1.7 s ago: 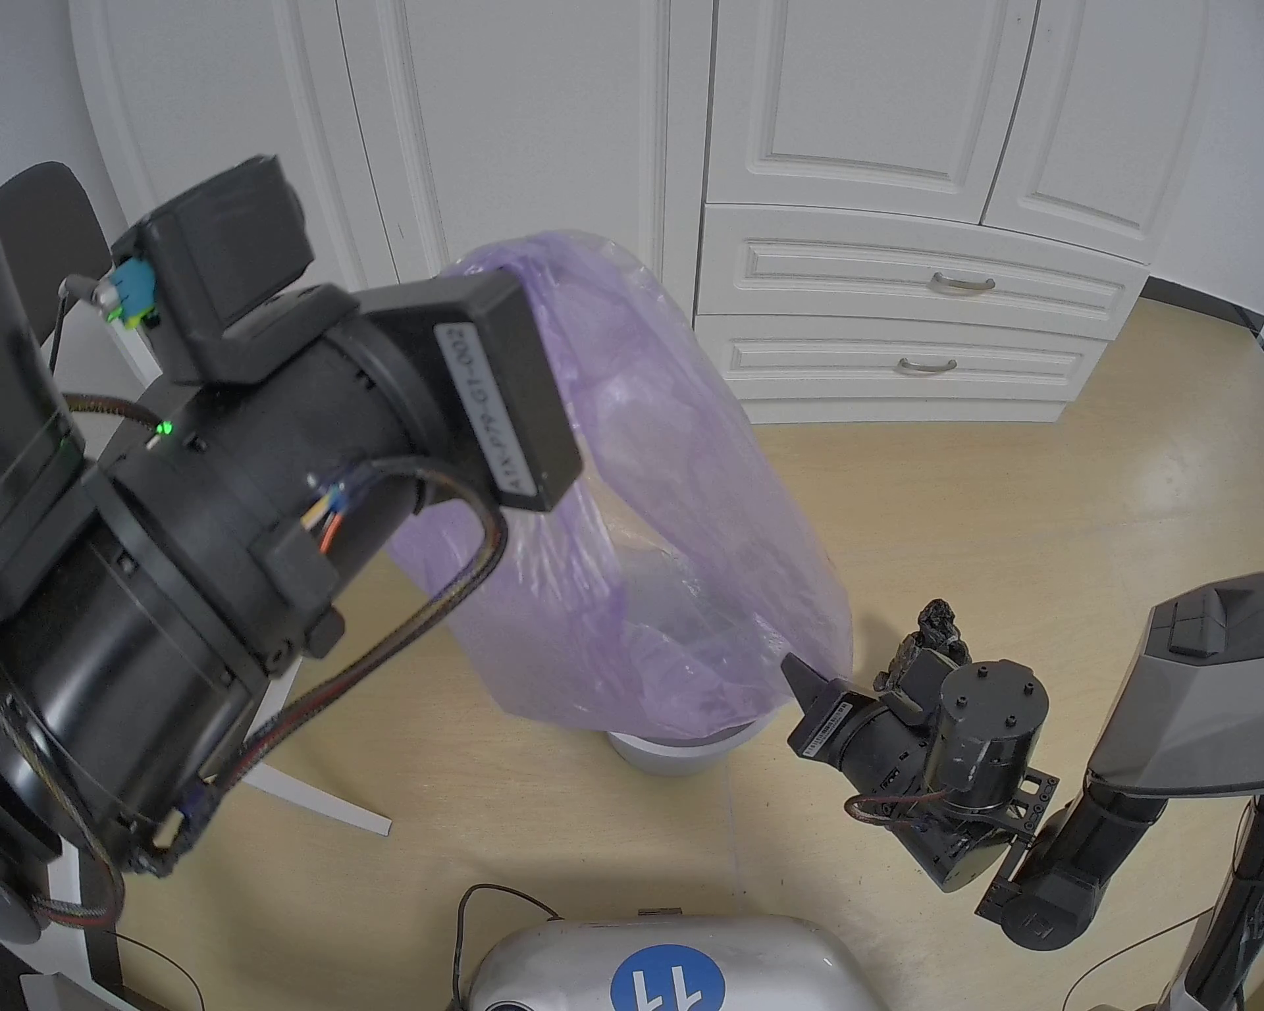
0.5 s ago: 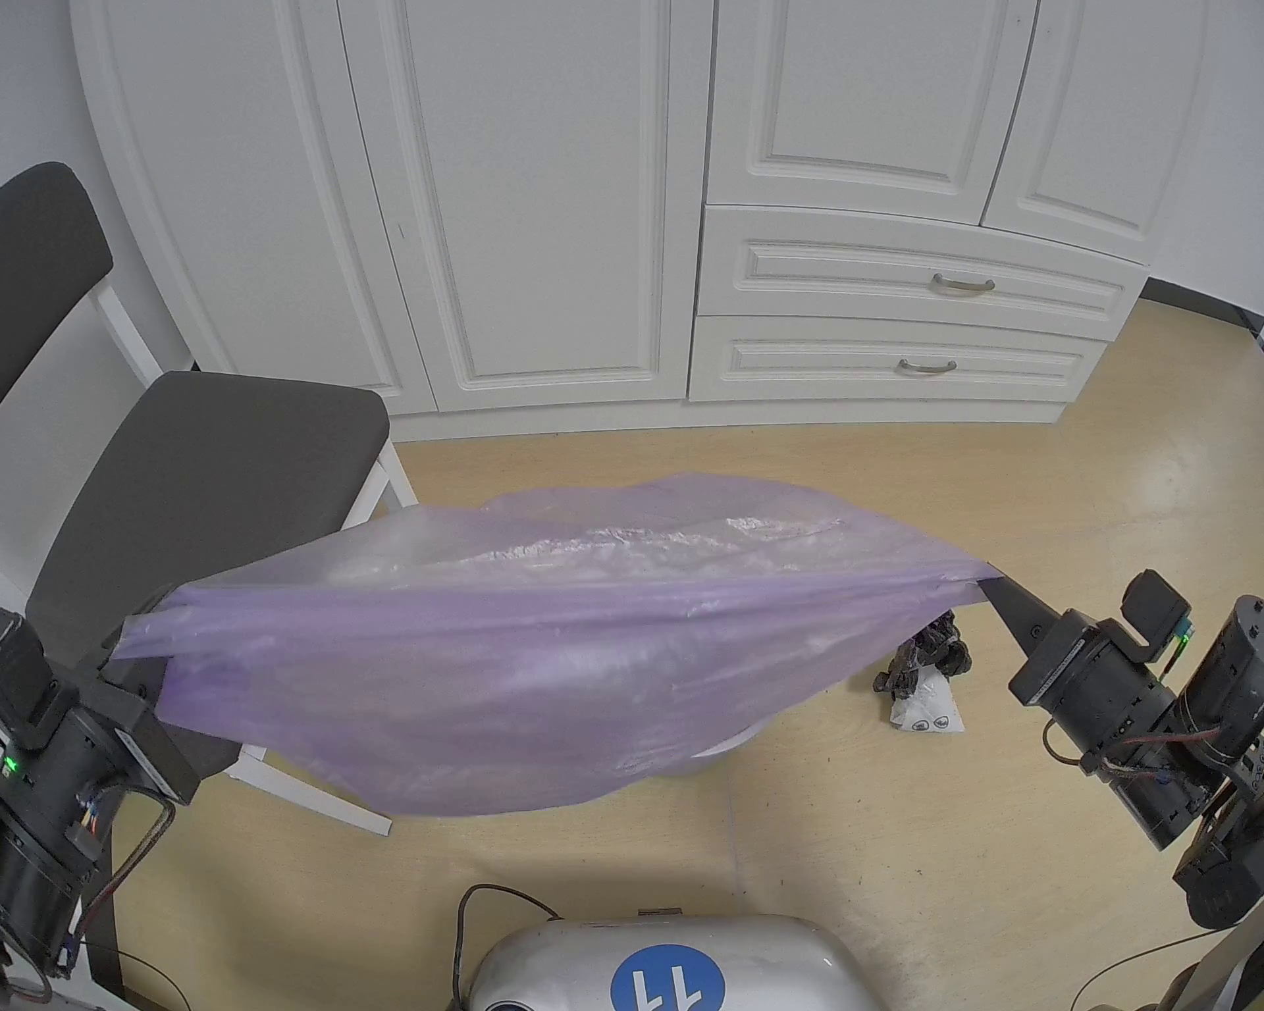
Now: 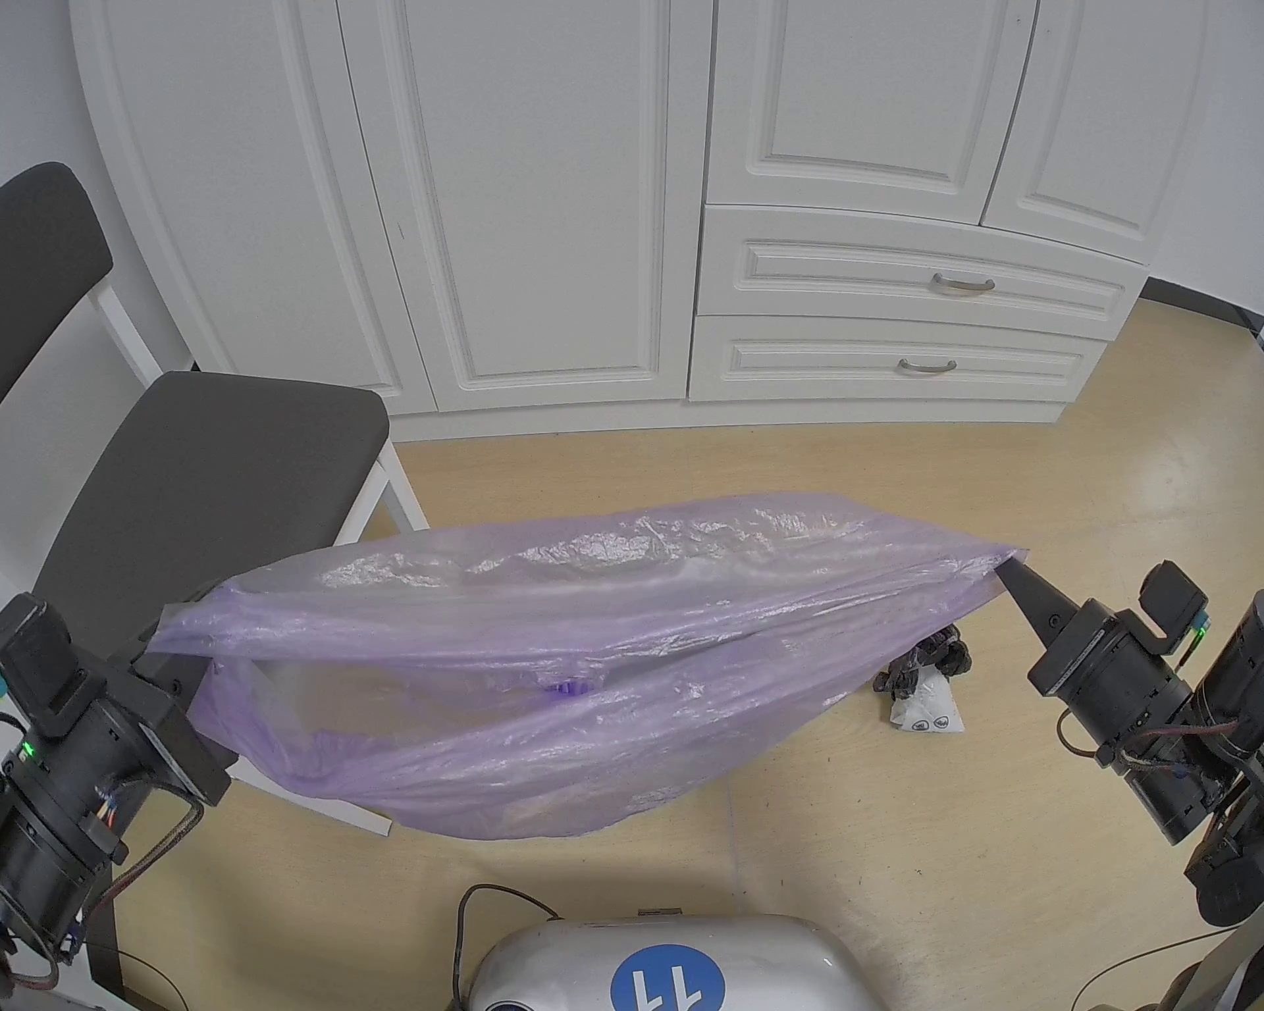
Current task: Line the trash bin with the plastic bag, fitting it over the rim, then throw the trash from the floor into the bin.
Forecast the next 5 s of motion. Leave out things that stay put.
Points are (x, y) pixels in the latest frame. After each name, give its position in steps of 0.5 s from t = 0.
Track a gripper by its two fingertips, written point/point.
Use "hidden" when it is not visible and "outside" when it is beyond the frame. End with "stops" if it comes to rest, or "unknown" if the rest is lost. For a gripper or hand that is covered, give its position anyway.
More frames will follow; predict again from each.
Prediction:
purple plastic bag: (563, 658) (579, 630) (602, 600) (652, 560) (688, 522) (674, 499) (640, 520) (574, 575) (515, 580) (537, 498) (559, 458)
robot's left gripper: (226, 601)/(232, 602) (283, 507)/(290, 508) (316, 490)/(324, 491) (389, 432)/(396, 432) (479, 329)/(487, 328) (458, 334)/(466, 332) (357, 375)/(364, 374) (407, 447)/(413, 446) (458, 393)/(465, 391) (453, 298)/(461, 295) (467, 235)/(476, 231)
robot's right gripper: (999, 560)/(1001, 561) (1003, 564)/(1006, 565) (1021, 558)/(1024, 558) (1030, 553)/(1033, 553) (1041, 545)/(1044, 545) (1040, 543)/(1043, 543) (991, 545)/(995, 545) (1031, 565)/(1035, 565) (978, 628)/(1008, 622) (842, 699)/(938, 673) (776, 697)/(872, 680)

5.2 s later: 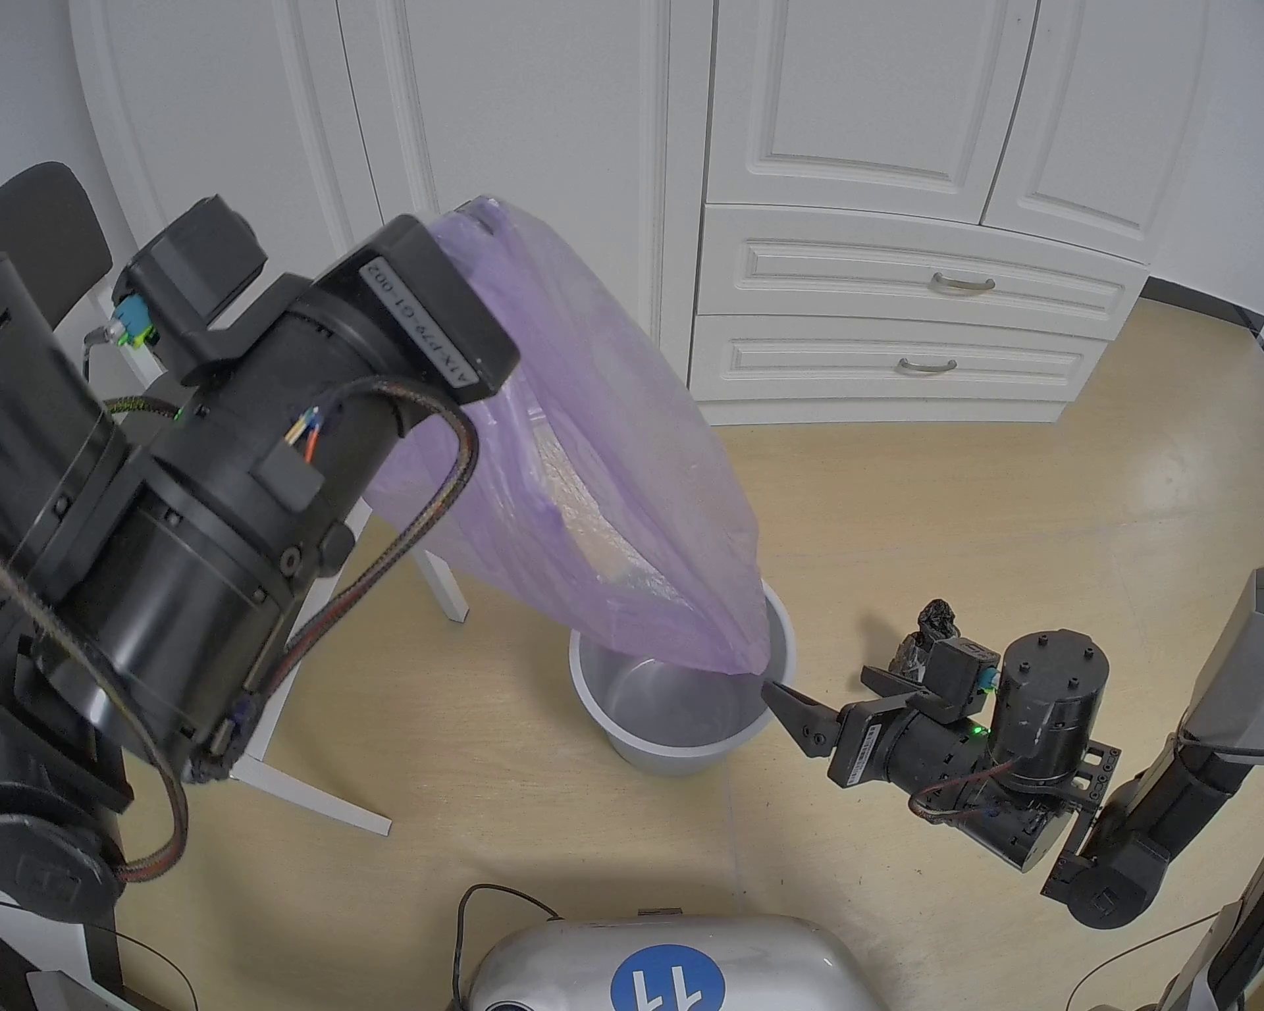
purple plastic bag: (567, 454) (589, 484) (589, 484) (589, 480) (594, 476) (614, 494) (658, 563) (685, 626) (693, 615) (700, 604) (698, 598)
robot's left gripper: (484, 227)/(493, 222) (493, 216)/(502, 211) (506, 230)/(516, 225) (541, 230)/(552, 225) (551, 222)/(563, 216) (522, 254)/(532, 249) (474, 414)/(482, 412) (457, 483)/(464, 482) (434, 501)/(440, 501) (417, 472)/(424, 471) (418, 454)/(425, 453)
robot's right gripper: (769, 686)/(864, 674) (762, 715)/(856, 699) (796, 665)/(887, 658) (773, 638)/(853, 656) (774, 606)/(844, 637) (826, 600)/(829, 603) (892, 548)/(896, 550) (943, 624)/(948, 624) (981, 613)/(986, 611) (981, 606)/(985, 605) (1015, 584)/(1019, 583)

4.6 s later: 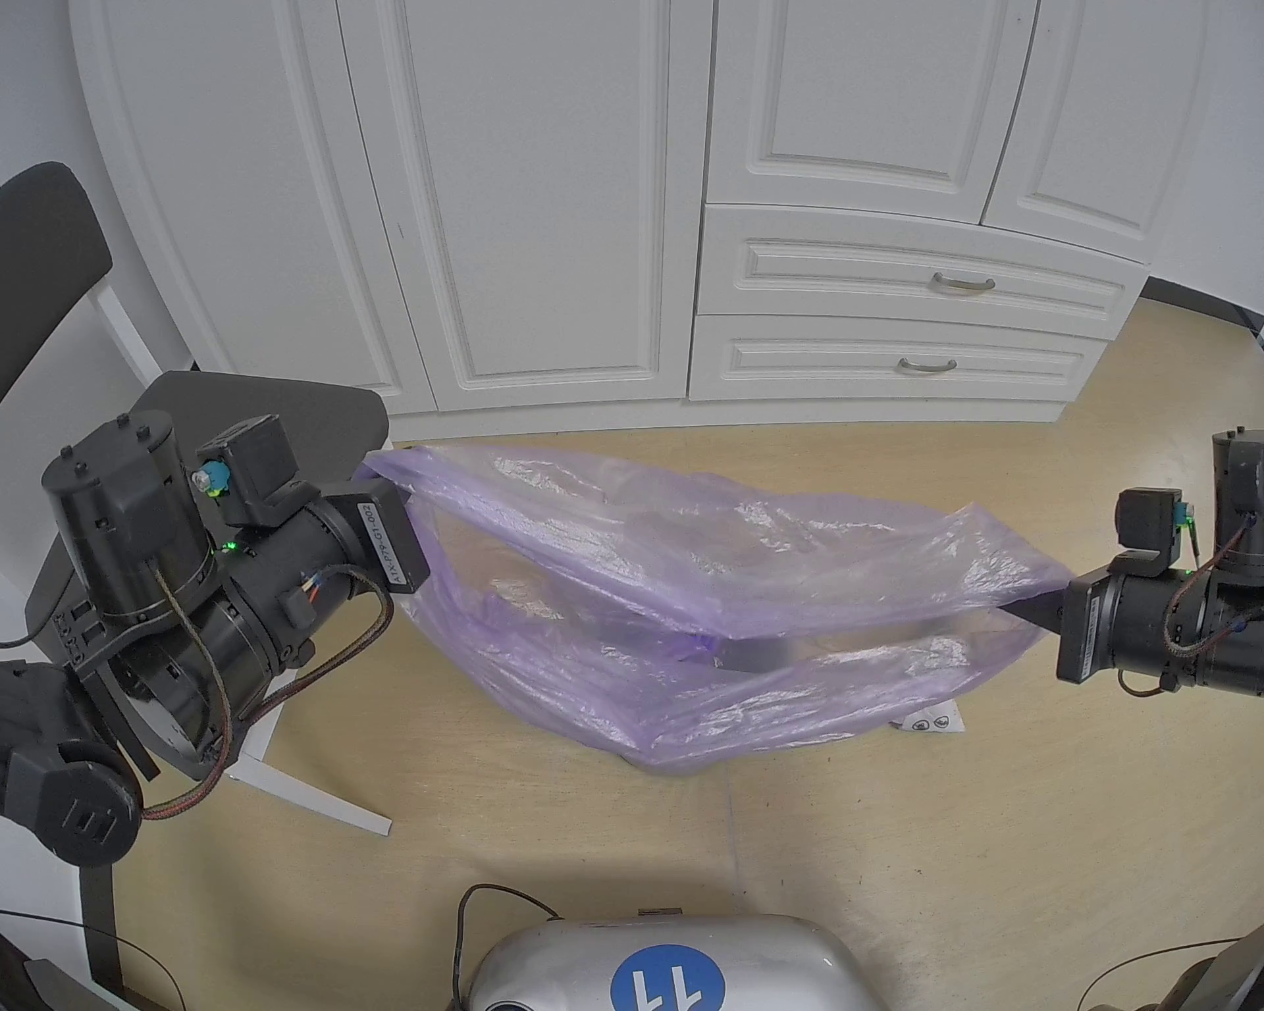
robot's left gripper: (415, 467)/(421, 466) (419, 453)/(426, 452) (394, 452)/(400, 451) (385, 462)/(391, 461) (386, 472)/(392, 471) (389, 476)/(395, 475) (388, 482)/(394, 482) (393, 491)/(399, 491) (436, 505)/(443, 506) (469, 475)/(477, 475) (472, 445)/(480, 444)
robot's right gripper: (994, 596)/(998, 594) (1015, 584)/(1019, 583) (1020, 584)/(1024, 583) (1026, 594)/(1030, 592) (1031, 619)/(1035, 617) (1041, 628)/(1045, 626) (1049, 626)/(1053, 624) (1050, 625)/(1054, 622) (1024, 612)/(1028, 610) (979, 583)/(983, 581) (952, 572)/(956, 571)

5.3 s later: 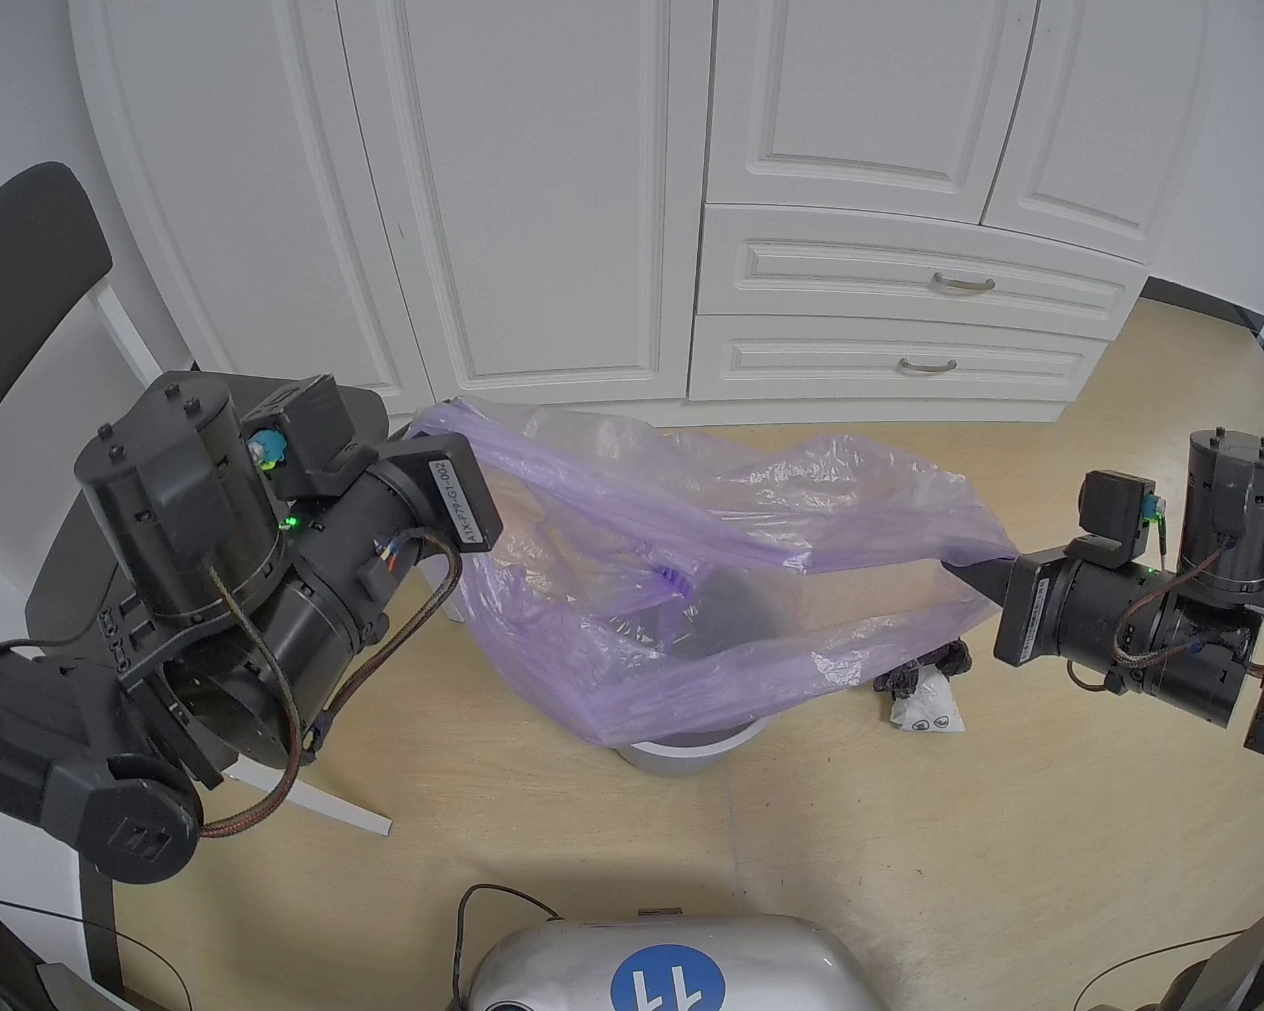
purple plastic bag: (699, 569) (691, 571) (679, 573) (676, 577) (673, 581) (673, 585) (668, 586) (662, 592) (662, 607) (673, 618) (685, 629)
robot's left gripper: (454, 421)/(461, 420) (471, 422)/(479, 421) (459, 414)/(467, 412) (459, 404)/(468, 402) (489, 414)/(498, 413) (505, 417)/(513, 415) (517, 415)/(526, 414) (512, 419)/(521, 418) (515, 433)/(524, 432) (525, 450)/(534, 449) (575, 483)/(584, 482)
robot's right gripper: (947, 556)/(951, 555) (930, 559)/(935, 558) (906, 564)/(911, 563) (892, 572)/(897, 571) (872, 578)/(877, 577) (857, 577)/(862, 576) (845, 595)/(851, 593) (849, 604)/(854, 602) (841, 616)/(847, 614) (839, 623)/(845, 621) (824, 639)/(830, 638)

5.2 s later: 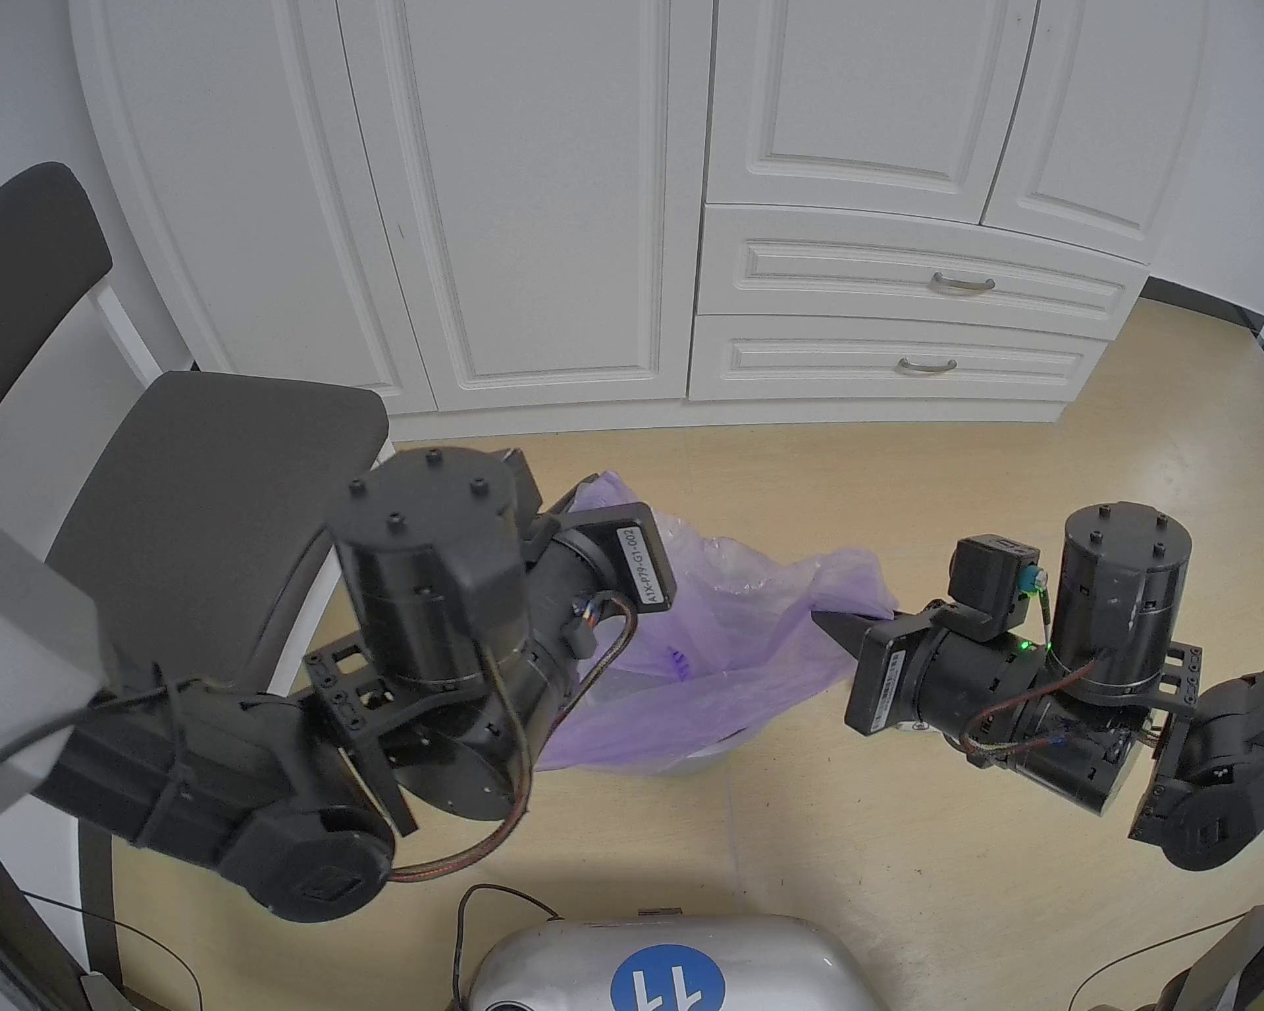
purple plastic bag: (689, 634) (701, 654) (685, 647) (656, 638) (643, 644) (652, 640) (670, 638) (691, 640) (711, 650) (710, 656) (678, 657)
robot's left gripper: (600, 494)/(608, 492) (630, 547)/(636, 546) (590, 532)/(596, 530) (555, 513)/(561, 511) (528, 517)/(535, 515) (531, 512)/(537, 510) (573, 524)/(579, 523) (629, 498)/(635, 497) (650, 522)/(655, 521) (607, 557)/(612, 556) (530, 554)/(536, 552)
robot's right gripper: (818, 610)/(823, 608) (779, 630)/(784, 629) (728, 611)/(733, 610) (669, 622)/(673, 623) (667, 651)/(671, 651) (714, 648)/(718, 648) (741, 643)/(745, 643) (785, 629)/(790, 629) (823, 603)/(827, 603) (788, 588)/(791, 589) (649, 565)/(653, 566)

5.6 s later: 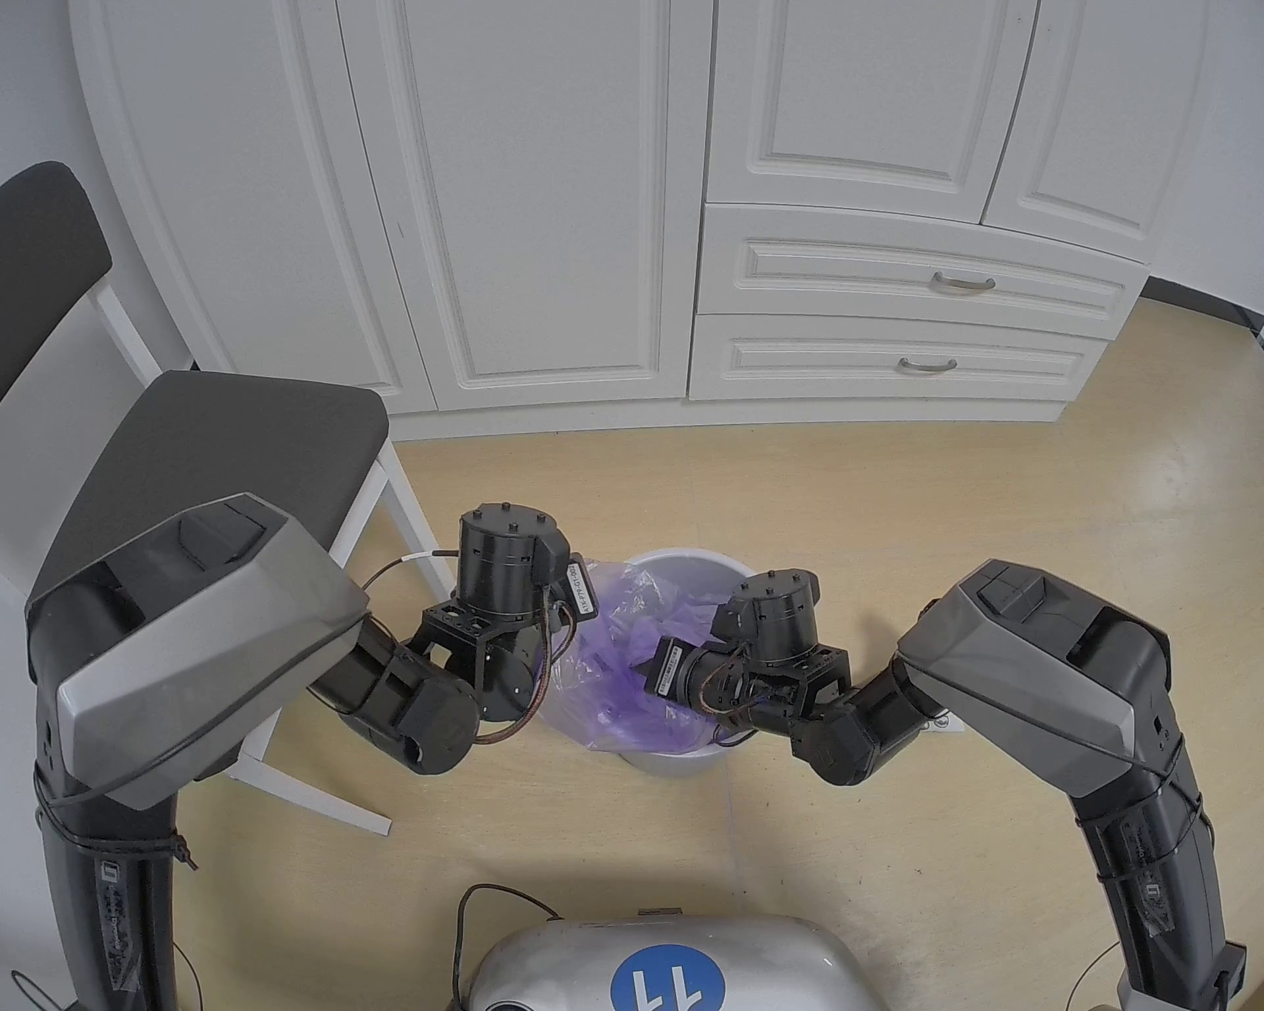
purple plastic bag: (640, 658) (672, 659) (705, 652) (725, 659) (707, 659) (709, 657) (711, 656) (711, 659) (709, 664) stops
robot's left gripper: (538, 571)/(544, 569) (578, 571)/(584, 570) (652, 555)/(657, 554) (651, 597)/(655, 596) (609, 574)/(615, 574) (586, 575)/(592, 576) (573, 574)/(578, 575) (555, 581)/(560, 582) (542, 584)/(548, 585) (514, 610)/(520, 612) (481, 644)/(486, 645)
robot's right gripper: (633, 664)/(637, 665) (673, 618)/(676, 620) (791, 576)/(795, 576) (808, 599)/(811, 598) (817, 607)/(821, 606) (836, 614)/(840, 614) (846, 613)/(849, 612) (850, 617)/(854, 616) (862, 618)/(866, 617) (885, 654)/(888, 652) (909, 687)/(912, 684)

